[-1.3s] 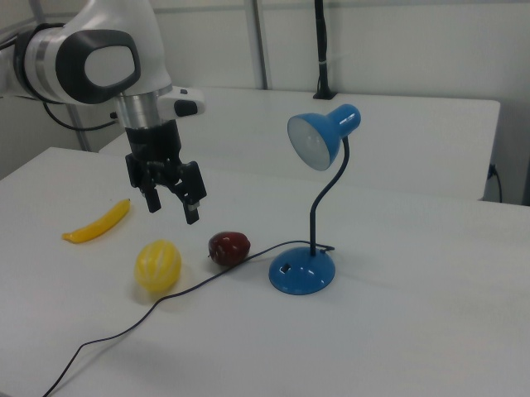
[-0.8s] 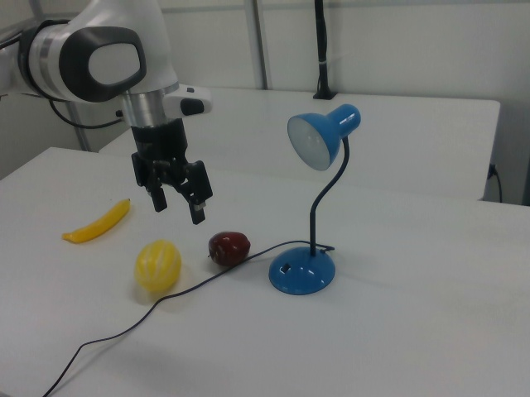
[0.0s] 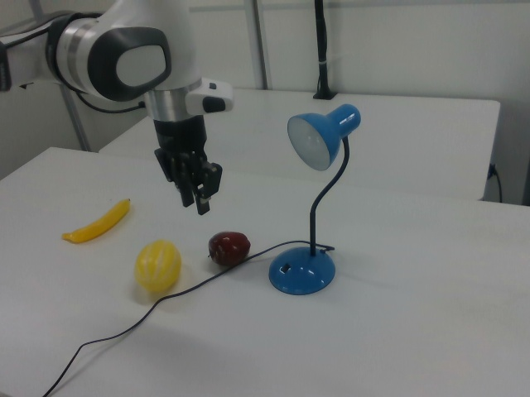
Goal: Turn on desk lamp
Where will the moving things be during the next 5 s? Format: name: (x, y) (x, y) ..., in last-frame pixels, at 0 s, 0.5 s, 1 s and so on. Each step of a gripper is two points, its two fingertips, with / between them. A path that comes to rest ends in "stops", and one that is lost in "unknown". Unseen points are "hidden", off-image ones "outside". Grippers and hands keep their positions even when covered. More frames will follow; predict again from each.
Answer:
gripper: (204, 214)/(188, 206) (249, 200)/(249, 200) (291, 233)/(290, 233) (298, 254)/(298, 254) (291, 260)/(290, 260) (289, 266)/(289, 266) (292, 266)/(292, 265) (292, 266)/(292, 265) (293, 266)/(292, 266) (269, 246)/(268, 246) (202, 231)/(196, 228)

